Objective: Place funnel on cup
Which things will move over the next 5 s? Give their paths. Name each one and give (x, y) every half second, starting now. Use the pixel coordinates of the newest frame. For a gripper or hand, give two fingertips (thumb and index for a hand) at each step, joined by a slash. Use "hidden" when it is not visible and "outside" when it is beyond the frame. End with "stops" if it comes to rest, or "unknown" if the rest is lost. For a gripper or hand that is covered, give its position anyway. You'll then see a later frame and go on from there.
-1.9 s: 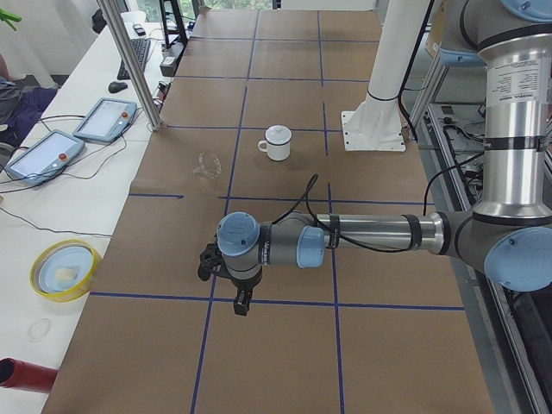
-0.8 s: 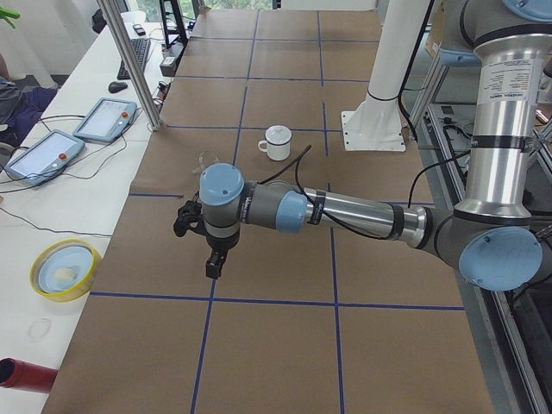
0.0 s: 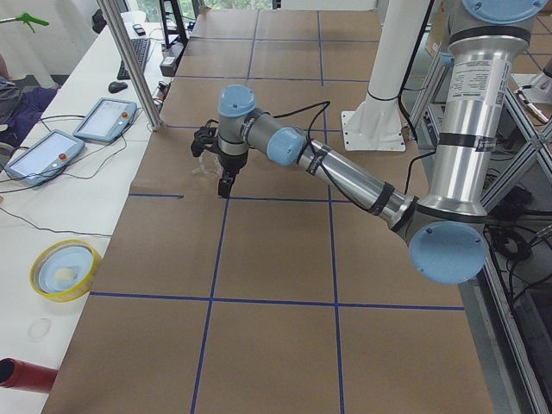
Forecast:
white round cup lid: hidden hidden hidden (278, 134) (278, 134) (278, 134) (278, 133) (278, 131) (279, 129) (273, 146) (269, 167)
reacher tool with green handle: (22, 20) (22, 20) (22, 20) (27, 22) (50, 33) (73, 44) (89, 51) (95, 54) (102, 57) stops
black robot gripper: (223, 198)/(226, 193) (234, 178)/(236, 174) (245, 158)/(247, 155) (256, 143)/(256, 139) (264, 140)/(265, 137) (272, 138)/(273, 135) (277, 134)/(278, 132) (277, 131)/(278, 128) (278, 127)/(279, 124) (273, 144)/(274, 141) (269, 166)/(270, 163)
person's hand: outside outside outside outside outside outside (91, 48)/(92, 54) (98, 49)/(100, 56) (105, 51)/(108, 57) (99, 45)/(104, 51) (83, 39)/(84, 44)

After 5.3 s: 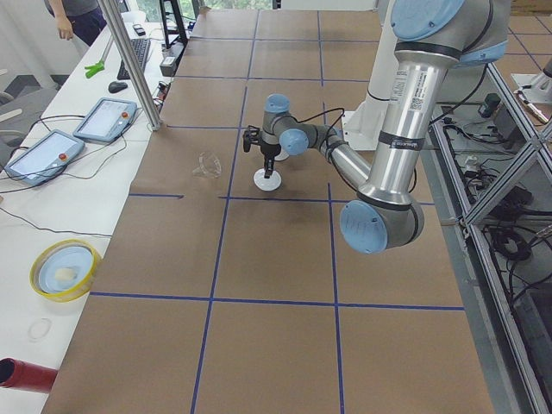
clear funnel: (208, 166) (208, 166) (208, 166) (208, 166) (208, 166) (208, 165) (212, 153) (216, 141) (233, 132) (262, 127) (282, 123)
black robot gripper: (267, 178)/(268, 175) (260, 171)/(262, 168) (252, 165)/(256, 161) (242, 160)/(248, 157) (227, 163)/(234, 160) (213, 166)/(220, 163) (211, 150)/(217, 148) (209, 134)/(214, 133) (225, 125)/(229, 123) (256, 121)/(260, 119) (279, 118)/(281, 116)

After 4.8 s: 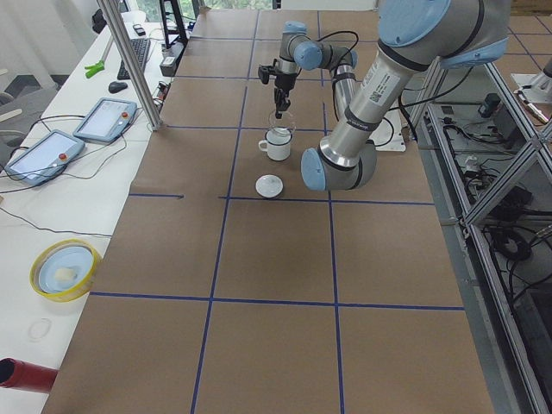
clear funnel: (281, 123) (284, 123) (281, 129) (279, 135) stops
black robot gripper: (278, 118)/(280, 116) (282, 118)/(283, 116) (282, 120)/(284, 116) (281, 121)/(284, 115) (277, 118)/(280, 113) (256, 123)/(258, 118) (232, 176)/(235, 171) (209, 230)/(212, 224) (208, 270)/(210, 264) (225, 298)/(227, 292) (241, 325)/(242, 319)

